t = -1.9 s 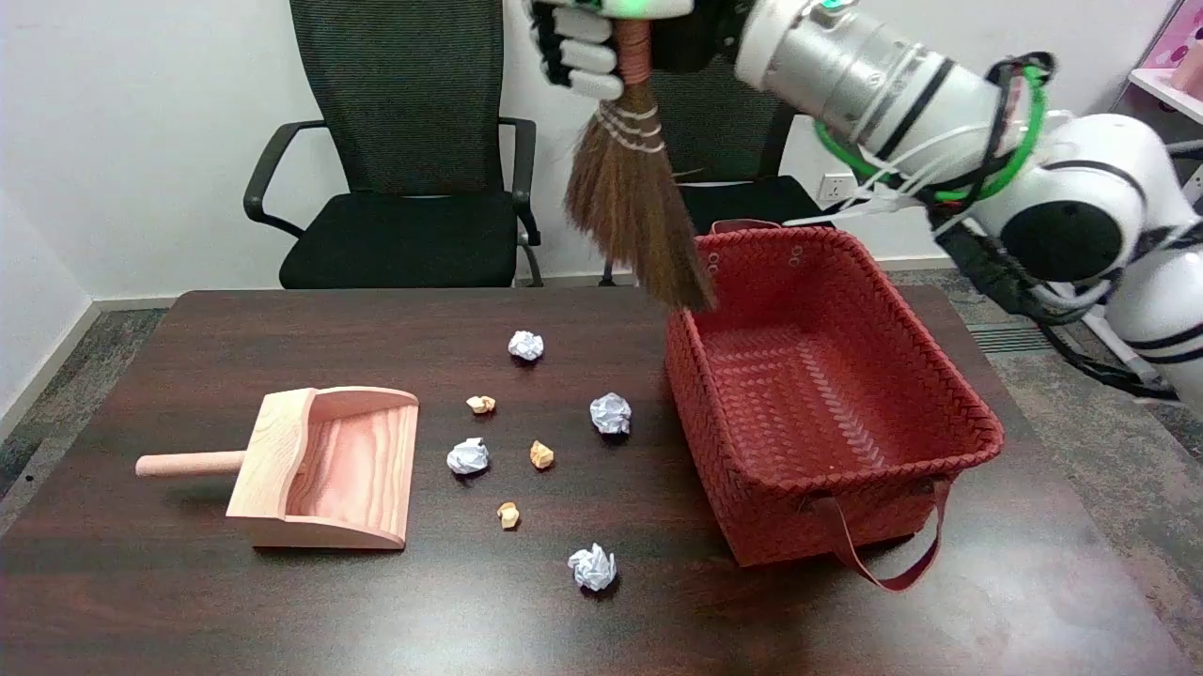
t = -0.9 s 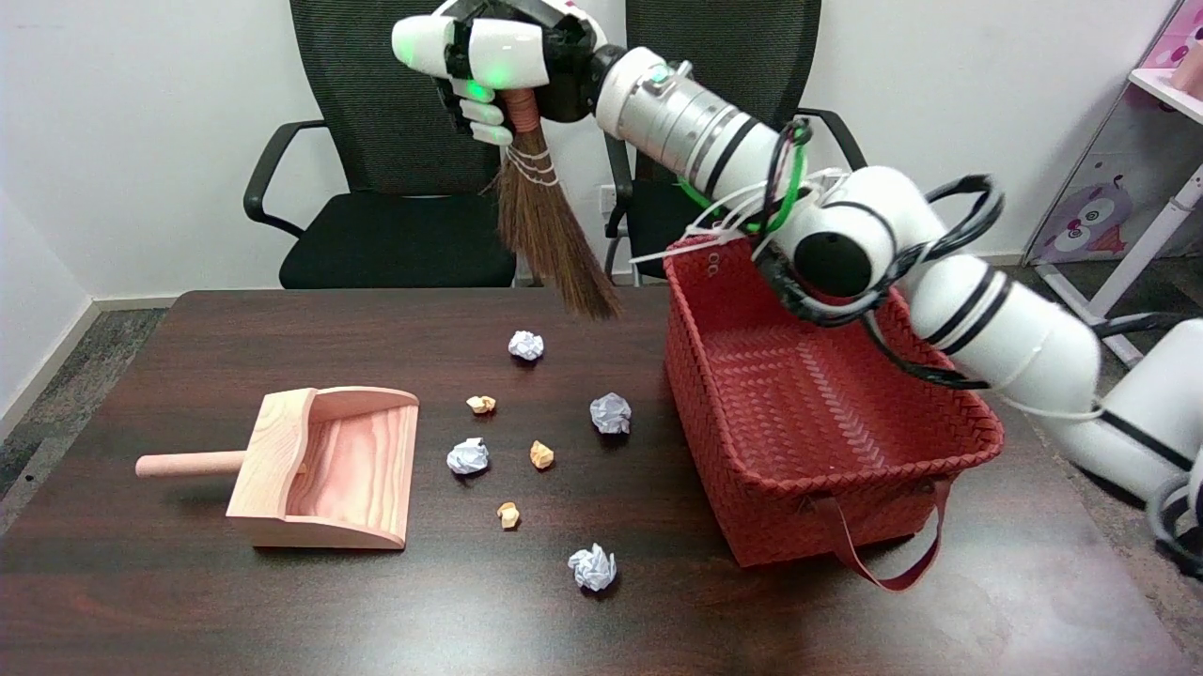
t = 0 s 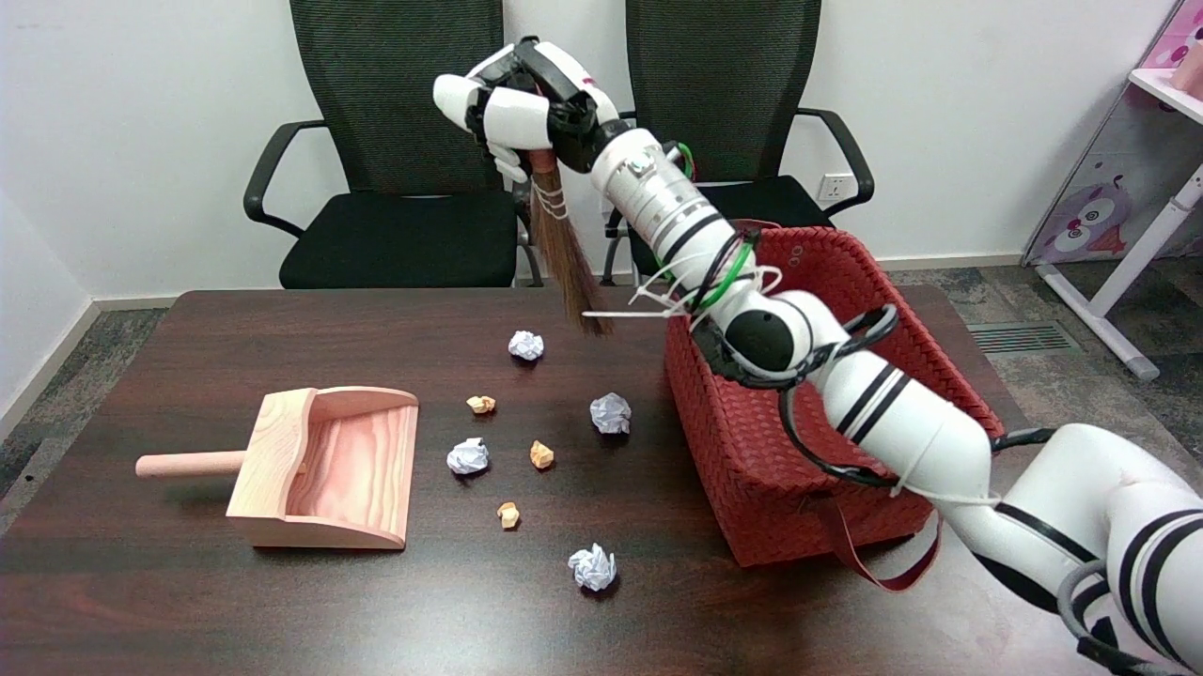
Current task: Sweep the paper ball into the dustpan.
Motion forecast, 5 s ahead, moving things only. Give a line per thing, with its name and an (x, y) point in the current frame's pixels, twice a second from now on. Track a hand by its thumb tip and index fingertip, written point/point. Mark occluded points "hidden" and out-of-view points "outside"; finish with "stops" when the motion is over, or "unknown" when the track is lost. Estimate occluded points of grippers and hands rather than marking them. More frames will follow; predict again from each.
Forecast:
straw hand broom: (560, 229) (573, 253) (573, 269) (566, 284) (560, 297) (589, 299) (610, 319) (627, 337) (624, 357) (608, 375) (578, 388)
white paper ball: (611, 413) (611, 413) (611, 413) (611, 413) (611, 413) (611, 413) (611, 413) (611, 413) (611, 413) (601, 418) (577, 429)
white five-fingered robot hand: (436, 90)/(508, 141) (455, 118)/(524, 171) (459, 131)/(526, 184) (445, 150)/(515, 199) (440, 165)/(509, 214) (467, 168)/(535, 217) (490, 190)/(553, 235) (508, 212)/(569, 254) (499, 240)/(565, 280) (476, 267)/(546, 304) (435, 285)/(512, 323)

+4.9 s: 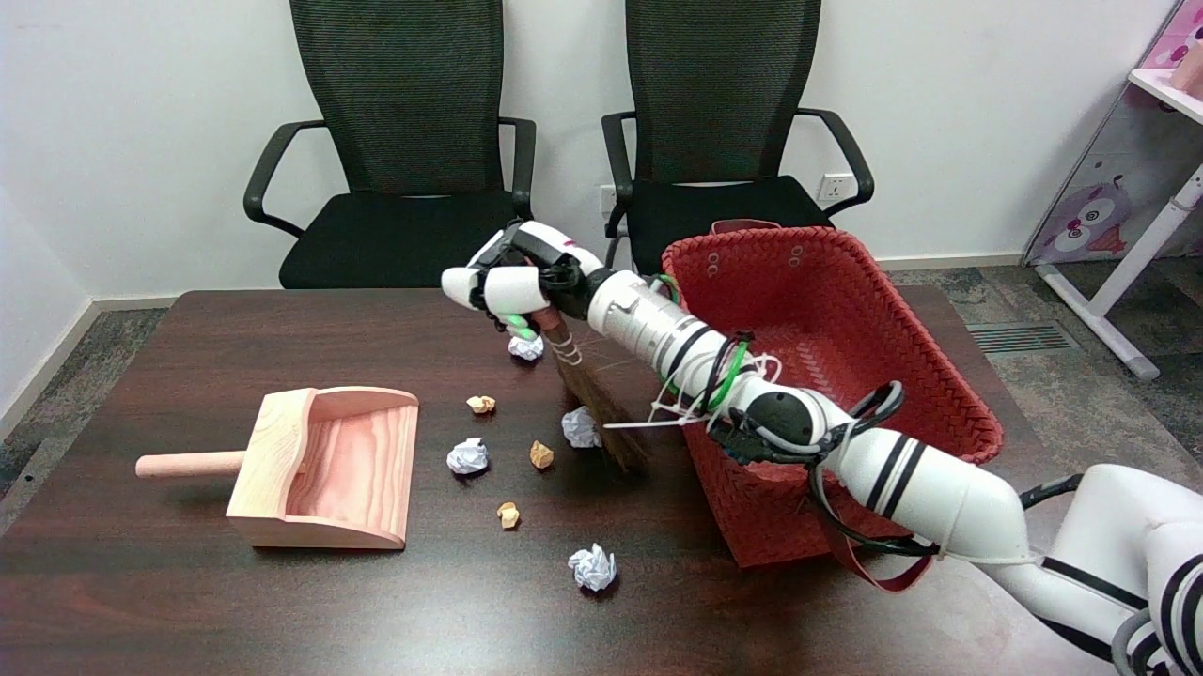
straw hand broom: (585, 385) (551, 402) (504, 414) (454, 412) (435, 386) (468, 337) (512, 285) (554, 250) (570, 265) (550, 292) (524, 317)
red woven basket: (820, 394) (810, 400) (799, 403) stops
white paper ball: (583, 426) (553, 439) (506, 460) (457, 488) (449, 494) stops
white paper ball: (468, 456) (468, 456) (462, 458) (433, 464) stops
small orange paper ball: (481, 404) (481, 404) (466, 407) hidden hidden hidden (429, 421) stops
small orange paper ball: (541, 454) (532, 458) (487, 482) (446, 516) (435, 527) stops
small orange paper ball: (508, 515) (508, 515) (508, 515) (489, 522) stops
white five-fingered robot hand: (444, 282)/(521, 319) (398, 299)/(479, 338) (336, 314)/(425, 354) (302, 277)/(389, 328) (320, 204)/(394, 258) (346, 167)/(421, 219) (370, 148)/(450, 194) (383, 173)/(466, 203) (403, 213)/(479, 231) (383, 242)/(459, 261) (347, 273)/(429, 287)

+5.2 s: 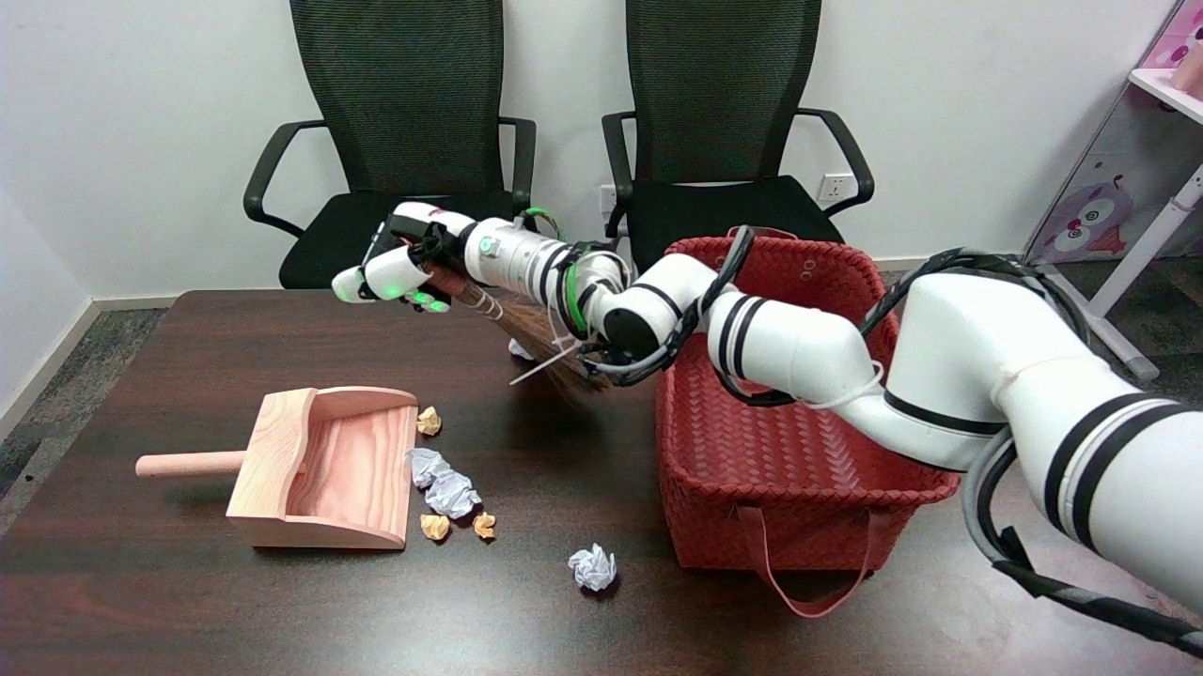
straw hand broom: (519, 327) (513, 351) (491, 381) (476, 394) (457, 387) (474, 356) (520, 362) (585, 391) (586, 406) (566, 419) (562, 421)
white paper ball: (526, 346) hidden hidden (468, 417) (445, 438) stops
white five-fingered robot hand: (336, 285)/(421, 297) (323, 308)/(414, 317) (291, 317)/(383, 330) (278, 314)/(374, 332) (267, 274)/(365, 306) (288, 242)/(383, 275) (346, 244)/(430, 277) (429, 265)/(494, 299) (461, 255)/(515, 306) (429, 252)/(485, 310) (417, 259)/(479, 316)

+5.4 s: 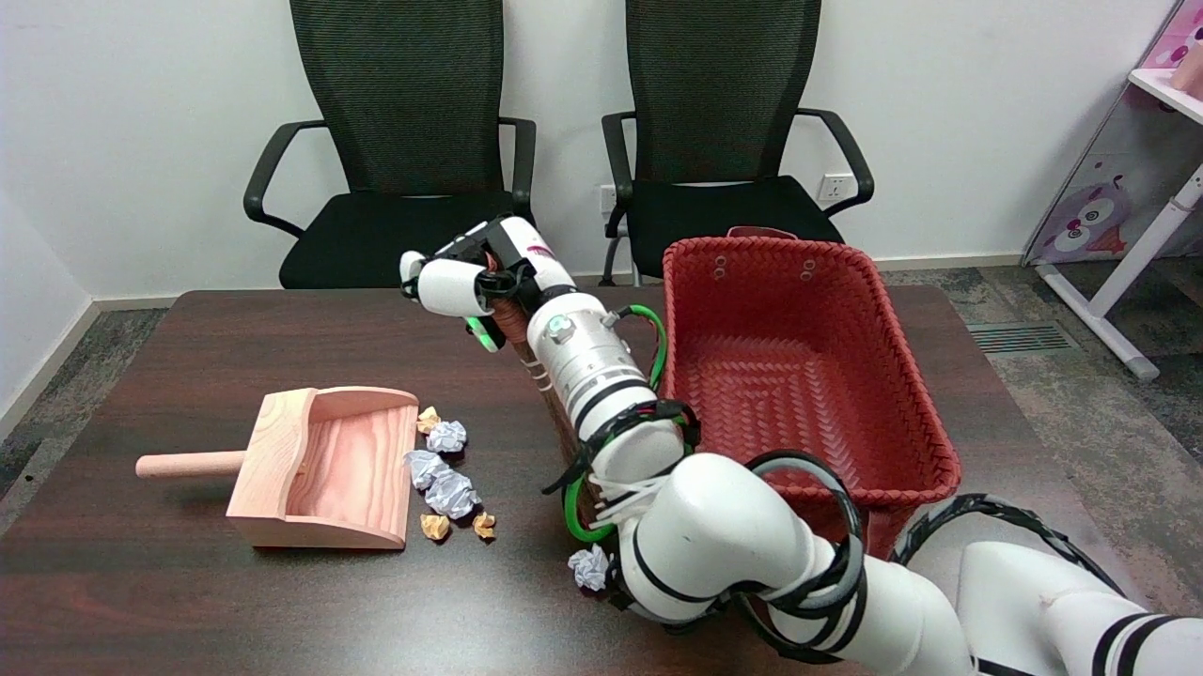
straw hand broom: (558, 422) (547, 421) (508, 430) (476, 441) (454, 448) (433, 455) (415, 462) (404, 464) (401, 459) (398, 441) (380, 420)
white paper ball: (449, 494) (449, 494) (449, 494) (449, 494) (445, 495) (440, 497) (424, 503) (408, 505) (387, 503) (368, 501) (353, 501)
white paper ball: (427, 466) (427, 466) (427, 466) (427, 466) (425, 466) (424, 467) (414, 472) hidden hidden (362, 466) (345, 468)
white paper ball: (445, 438) (445, 438) (445, 438) (445, 438) hidden hidden hidden hidden hidden (375, 436) (361, 436)
small orange paper ball: (434, 528) (434, 528) (434, 528) (434, 528) (433, 528) (431, 528) (419, 538) (400, 551) (310, 581) (295, 582) (295, 582)
small orange paper ball: (483, 526) (483, 526) (483, 526) (483, 526) hidden hidden hidden hidden hidden (408, 551) (410, 552)
white five-fingered robot hand: (408, 265)/(474, 321) (395, 276)/(464, 330) (353, 287)/(429, 338) (321, 297)/(398, 351) (302, 305)/(380, 362) (282, 312)/(361, 373) (267, 320)/(341, 383) (269, 307)/(330, 375) (283, 281)/(333, 354) (291, 256)/(339, 329) (278, 229)/(327, 305)

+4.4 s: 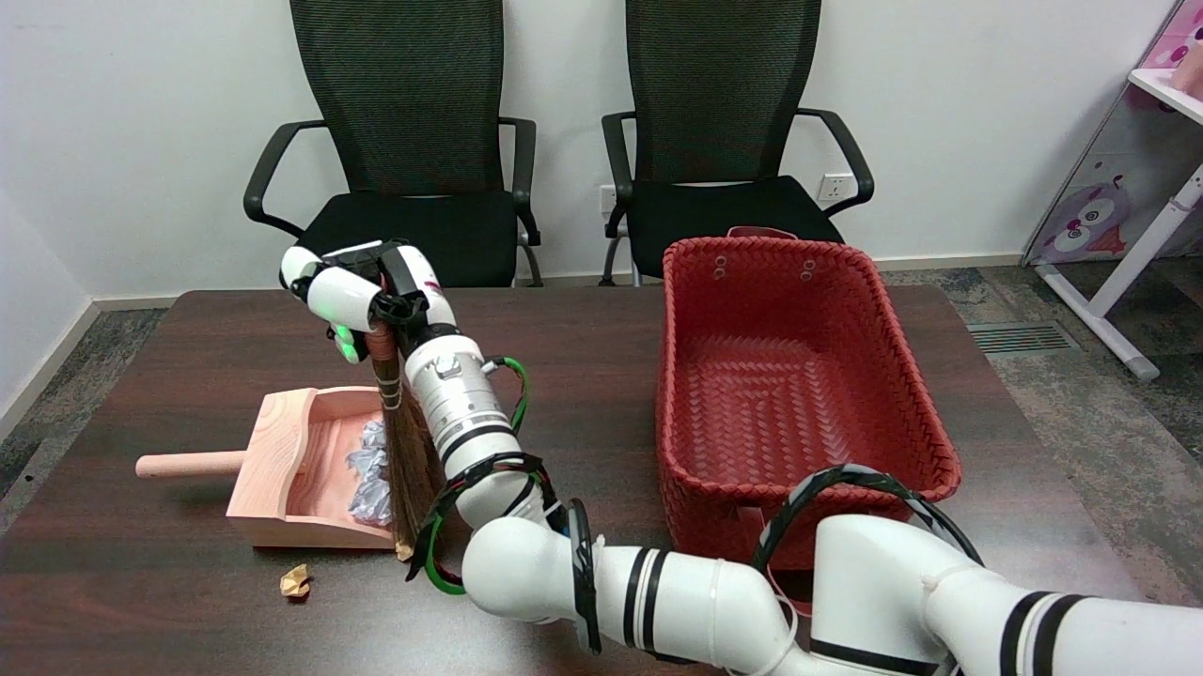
straw hand broom: (402, 445) (382, 424) (373, 405) (374, 381) (425, 359) (468, 372) (456, 385) (444, 399) (429, 413) (400, 420) (386, 417)
white paper ball: (367, 466) (346, 468) (342, 472) stops
white paper ball: (378, 436) (363, 436) (355, 439) stops
white five-fingered robot hand: (293, 261)/(342, 334) (280, 235)/(329, 310) (269, 208)/(320, 285) (259, 184)/(318, 263) (280, 197)/(350, 261) (304, 250)/(382, 293) (278, 275)/(363, 314) (251, 301)/(345, 334) (222, 323)/(327, 351) (190, 311)/(299, 349) (175, 290)/(290, 337)

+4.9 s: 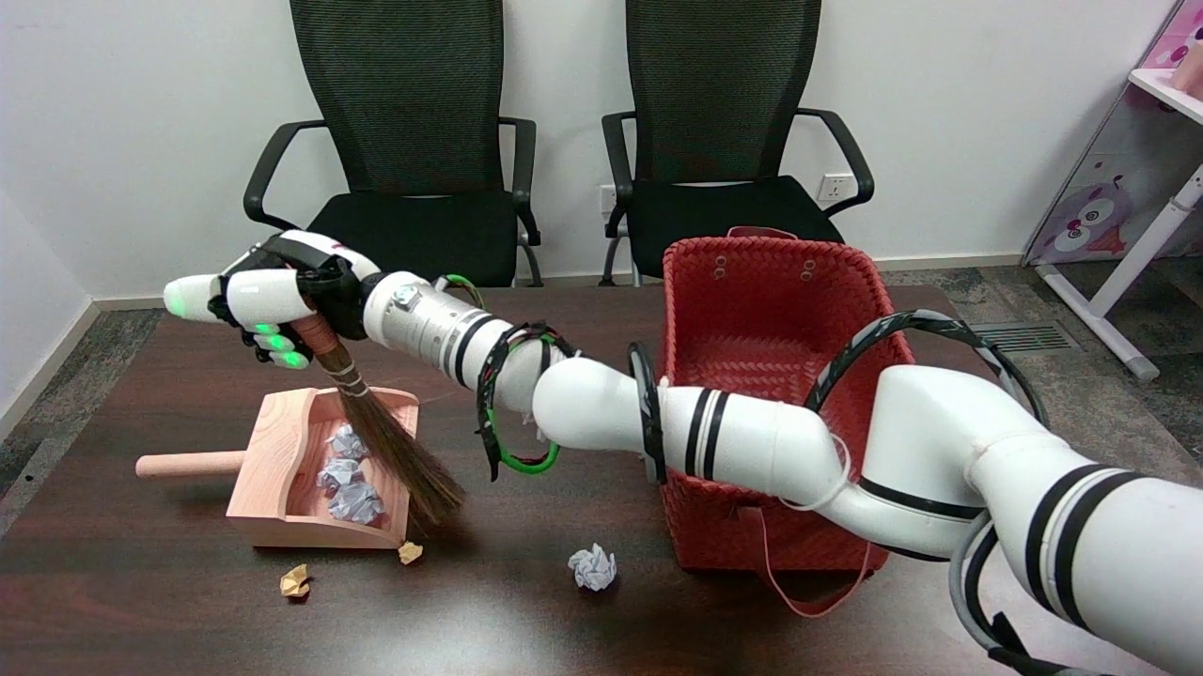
straw hand broom: (380, 422) (412, 397) (445, 371) (490, 371) (546, 416) (575, 458) (583, 480) (578, 488) (561, 478) (534, 457) (505, 435)
white five-fingered robot hand: (167, 297)/(284, 342) (205, 263)/(313, 318) (242, 230)/(343, 294) (306, 225)/(395, 294) (386, 269)/(464, 339) (420, 313)/(500, 383) (433, 337)/(514, 409) (435, 349)/(513, 422) (421, 343)/(499, 415) (398, 325)/(477, 398) (368, 302)/(446, 380)

